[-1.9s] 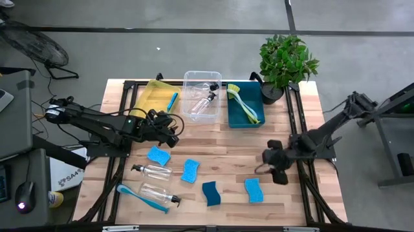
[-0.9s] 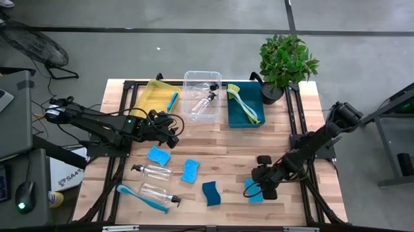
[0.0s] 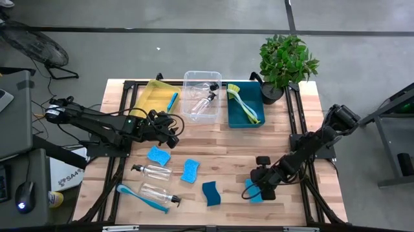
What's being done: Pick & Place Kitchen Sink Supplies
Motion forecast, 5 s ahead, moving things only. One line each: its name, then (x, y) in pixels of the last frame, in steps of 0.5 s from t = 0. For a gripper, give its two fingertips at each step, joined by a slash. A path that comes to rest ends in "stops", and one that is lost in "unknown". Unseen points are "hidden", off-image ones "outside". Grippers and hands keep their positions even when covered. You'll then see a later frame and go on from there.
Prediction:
blue sponge: (254, 190) (252, 187) (246, 178) (236, 164) (227, 149) (223, 136) (221, 130) (220, 124) stops
robot's left gripper: (174, 122)/(178, 127) (174, 122)/(178, 127) (174, 121)/(178, 127) (177, 122)/(182, 128) (192, 123)/(195, 130) (201, 123)/(204, 130) (205, 125)/(209, 131) (208, 129)/(211, 136) (210, 131)/(212, 138) stops
robot's right gripper: (256, 184)/(255, 178) (254, 180)/(254, 180) (249, 171)/(249, 171) (239, 160)/(239, 160) (231, 141)/(231, 141) (229, 128)/(229, 128) (228, 123)/(228, 123) (226, 117)/(226, 117) (224, 118)/(224, 118) stops

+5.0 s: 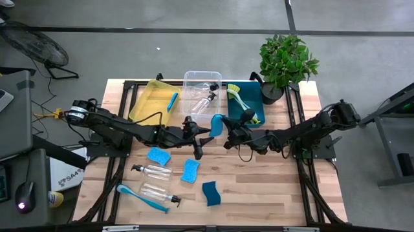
blue sponge: (217, 126) (216, 126) (216, 126) (215, 124) (211, 117) (208, 110) (200, 104) (183, 92) (169, 87) (165, 92) (168, 96)
robot's left gripper: (211, 130)/(214, 137) (212, 131)/(213, 135) (212, 133)/(212, 134) (212, 134)/(212, 134) (211, 133)/(211, 133) (209, 123)/(209, 123) (194, 111)/(194, 111) (180, 101)/(180, 101) (166, 95)/(166, 95) (162, 99)/(162, 99) (164, 103)/(164, 103)
robot's right gripper: (222, 118)/(222, 118) (221, 118)/(221, 118) (221, 119)/(221, 119) (220, 121)/(222, 117) (221, 121)/(226, 113) (229, 119)/(236, 111) (225, 125)/(232, 117) (223, 133)/(228, 124) stops

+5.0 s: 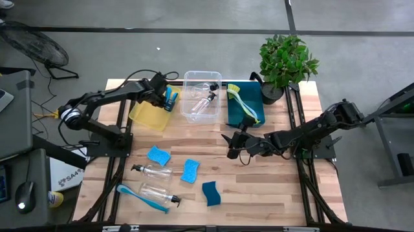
robot's left gripper: (164, 103)/(164, 103) (165, 102)/(167, 103) (164, 102)/(168, 103) (168, 97)/(171, 99) (170, 102)/(174, 104) (177, 117)/(180, 120) (170, 139)/(172, 144) (152, 158)/(152, 163) (146, 163)/(146, 169) (138, 157)/(138, 170) (137, 158)/(136, 171)

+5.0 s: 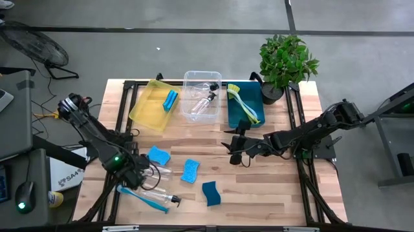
clear pump bottle: (153, 171) (153, 171) (153, 171) (153, 171) (154, 169) (160, 168) (172, 153) (187, 129) (199, 105) (199, 91) (196, 80)
robot's left gripper: (137, 158)/(136, 171) (137, 159)/(136, 172) (140, 161)/(139, 174) (142, 163)/(141, 172) (143, 167)/(143, 172) (147, 169)/(148, 174) (162, 155)/(164, 161) (176, 133)/(180, 138) (190, 116)/(193, 121) (188, 93)/(192, 96) (189, 94)/(193, 95)

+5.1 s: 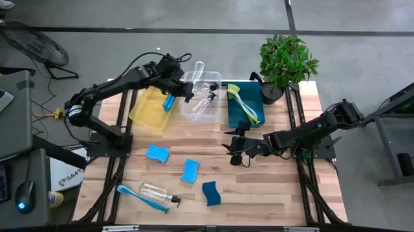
clear pump bottle: (195, 77) (193, 83) (191, 87) (193, 91) (194, 96) stops
robot's left gripper: (189, 95)/(193, 95) (187, 100)/(191, 99) (186, 101)/(191, 100) (186, 102)/(192, 101) (186, 102)/(193, 102) (183, 98)/(188, 100) (178, 118)/(183, 124) (166, 138)/(170, 145) (162, 155)/(162, 164) (163, 169)/(163, 179) (170, 183)/(168, 192)

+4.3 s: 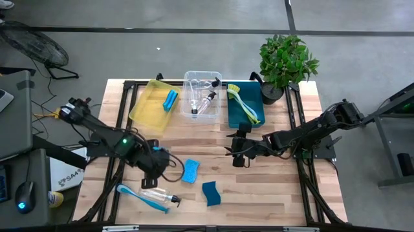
clear pump bottle: (158, 194) (158, 194) (158, 194) (158, 194) (158, 194) (158, 194) (158, 194) (157, 194) (160, 189) (176, 168) (192, 143)
robot's left gripper: (161, 163)/(161, 172) (169, 175)/(168, 184) (171, 183)/(169, 192) (173, 180)/(170, 195) (176, 190)/(172, 205) (177, 192)/(173, 207) (175, 191)/(172, 203) (175, 194)/(173, 200) (180, 186)/(178, 192) (197, 166)/(197, 172) (203, 136)/(206, 141)

